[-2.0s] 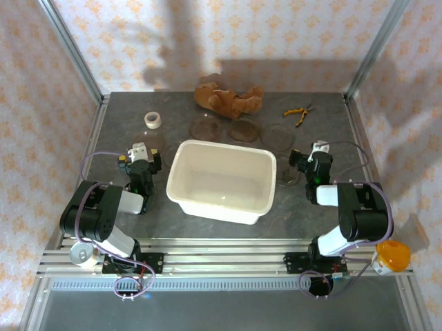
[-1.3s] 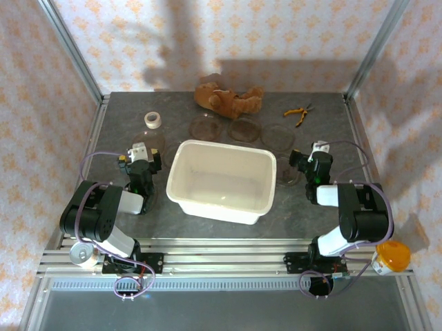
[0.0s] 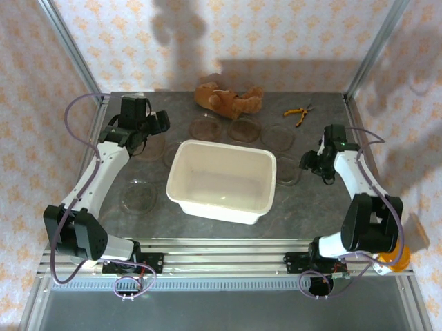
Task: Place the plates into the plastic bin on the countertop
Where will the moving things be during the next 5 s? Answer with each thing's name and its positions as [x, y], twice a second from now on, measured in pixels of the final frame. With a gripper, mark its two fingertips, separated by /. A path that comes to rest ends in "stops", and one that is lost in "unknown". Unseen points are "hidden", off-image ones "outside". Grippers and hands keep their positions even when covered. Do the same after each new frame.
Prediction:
clear gray plate: [285, 170] [284, 170] [284, 170] [283, 168] [282, 165] [288, 124] [246, 130] [213, 152] [202, 168] [204, 172] [204, 171]
robot's left gripper: [139, 124]/[162, 118] [141, 123]/[164, 118] [140, 124]/[164, 120] [141, 126]/[165, 123] [140, 126]/[164, 122] [142, 123]/[165, 118] [144, 122]/[167, 117] [141, 118]/[165, 114] [133, 119]/[158, 114] [134, 125]/[158, 122] [140, 140]/[162, 137]
robot's right gripper: [304, 167]/[318, 172] [297, 170]/[305, 173] [299, 173]/[304, 175] [300, 172]/[301, 173] [302, 165]/[302, 165] [307, 125]/[308, 125] [268, 129]/[268, 129] [231, 148]/[231, 148] [226, 169]/[226, 169] [223, 169]/[223, 169] [223, 167]/[223, 167]

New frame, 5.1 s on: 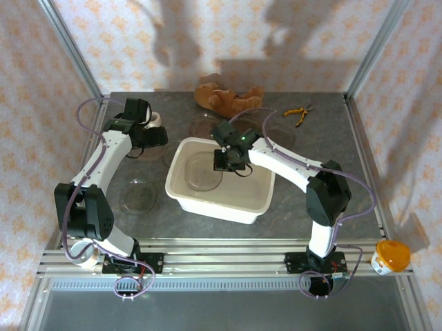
clear gray plate: [204, 171] [209, 170] [219, 165] [217, 171] [214, 176] [211, 179] [208, 181] [209, 183] [207, 182] [207, 183] [211, 185]
white plastic bin: [220, 180] [220, 180] [230, 175] [233, 175] [236, 175] [234, 175] [229, 174] [227, 174] [226, 172] [226, 172] [229, 174]
robot's left gripper: [142, 142]/[161, 139] [153, 156]/[167, 154] [164, 166]/[178, 166] [171, 173]/[184, 172] [159, 151]/[173, 149] [155, 140]/[171, 138] [155, 140]/[170, 138] [157, 145]/[172, 143] [158, 146]/[173, 143] [162, 152]/[176, 149] [165, 164]/[179, 161]
robot's right gripper: [223, 167]/[223, 167] [227, 164]/[227, 164] [237, 159]/[237, 159] [239, 158]/[240, 158] [233, 170]/[233, 170] [229, 175]/[229, 175] [227, 178]/[227, 178] [227, 183]/[227, 183] [225, 182]/[225, 182] [222, 181]/[230, 183] [228, 166]/[242, 167]

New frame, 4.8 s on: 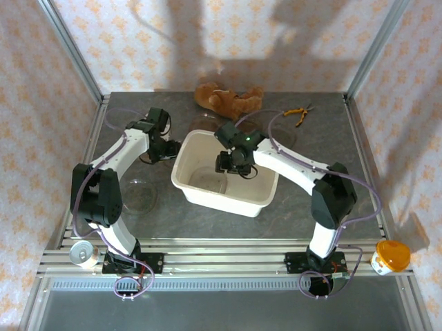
clear gray plate: [208, 183] [215, 188] [218, 190] stops
clear gray plate: [179, 154] [179, 154] [180, 155] [181, 155] [181, 156] [180, 157] [182, 153] [185, 127] [185, 111] [200, 102] [214, 109]
white plastic bin: [226, 172] [235, 176] [239, 177] stops
robot's left gripper: [164, 159]/[178, 157] [172, 171]/[186, 169] [163, 166]/[178, 161] [166, 168]/[175, 156] [168, 172]/[175, 161] [170, 172]/[172, 168] [174, 165]/[174, 164] [172, 139]/[172, 139] [165, 122]/[165, 122] [180, 104]/[180, 104] [195, 114]/[195, 114]
robot's right gripper: [222, 170]/[236, 171] [243, 161]/[258, 161] [246, 155]/[259, 154] [247, 150]/[260, 149] [250, 149]/[264, 148] [250, 148]/[265, 147] [250, 148]/[265, 147] [253, 143]/[268, 142] [248, 138]/[263, 137] [225, 114]/[238, 114] [234, 109]/[243, 109]

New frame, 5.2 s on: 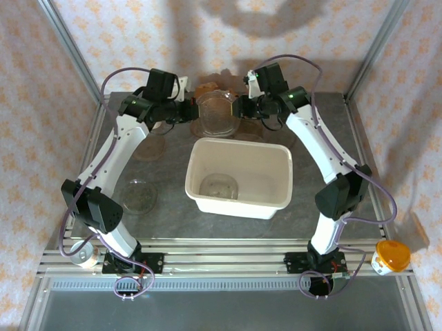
clear gray plate: [218, 114] [223, 122] [227, 130] [229, 144] [227, 168] [224, 176] [221, 181] [219, 185] [218, 188] stops
robot's left gripper: [197, 113]/[197, 113] [196, 114]/[198, 114] [172, 109]/[187, 106] [165, 115]/[179, 110] [169, 136]/[179, 132] [172, 146]/[181, 142] [171, 149]/[181, 146] [171, 150]/[180, 147] [170, 150]/[180, 147] [165, 147]/[176, 143] [143, 157]/[152, 146]
robot's right gripper: [234, 111]/[240, 111] [236, 113]/[236, 113] [239, 121]/[239, 121] [253, 149]/[253, 149] [248, 171]/[248, 171] [243, 177]/[243, 177] [239, 181]/[239, 182] [238, 185]/[238, 185] [232, 181]/[243, 183] [237, 170]/[251, 170] [242, 149]/[257, 148]

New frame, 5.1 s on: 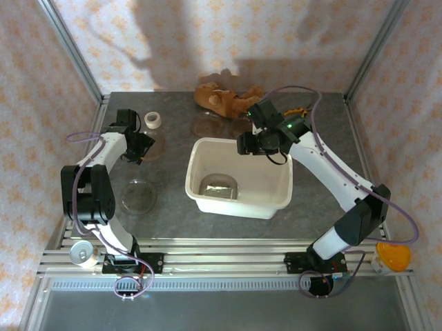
translucent pink plate: [148, 146] [148, 146] [148, 146] [150, 144] [155, 139] [172, 130] [197, 118] [221, 106] [231, 109] [235, 112] [234, 120]
robot's left gripper: [142, 158]/[150, 146] [141, 162]/[147, 149] [143, 166]/[149, 154] [144, 166]/[147, 160] [149, 158]/[150, 155] [153, 135]/[153, 134] [172, 98]/[172, 98] [203, 102]/[203, 102] [210, 109]/[210, 109] [215, 112]/[215, 112] [217, 113]/[217, 113]
robot's right gripper: [243, 148]/[257, 148] [246, 145]/[261, 145] [247, 144]/[261, 144] [246, 144]/[260, 144] [245, 143]/[260, 142] [248, 134]/[263, 133] [252, 129]/[266, 129] [249, 119]/[262, 120] [254, 113]/[265, 115] [251, 115]/[260, 117] [255, 119]/[257, 120]

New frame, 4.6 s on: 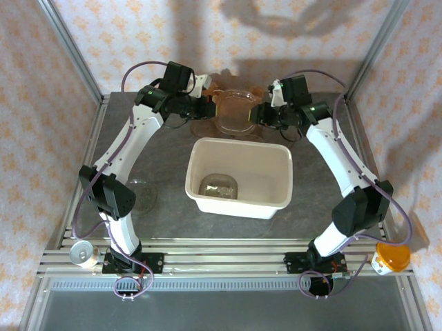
translucent pink plate: [235, 112] [234, 122] [232, 132] [230, 142] [228, 162] [226, 171] [224, 178] [221, 184] stops
robot's left gripper: [215, 112]/[215, 112] [217, 113]/[217, 113] [198, 110]/[211, 110] [165, 107]/[178, 102] [164, 116]/[175, 110] [165, 119]/[176, 112] [163, 121]/[174, 115] stops
robot's right gripper: [251, 117]/[260, 120] [255, 119]/[257, 119] [257, 121]/[257, 121] [250, 145]/[251, 145] [247, 166]/[247, 166] [246, 175]/[246, 175] [241, 181]/[242, 181] [238, 186]/[238, 186] [236, 190]/[237, 190] [234, 190]/[240, 192] [233, 181]/[245, 183]

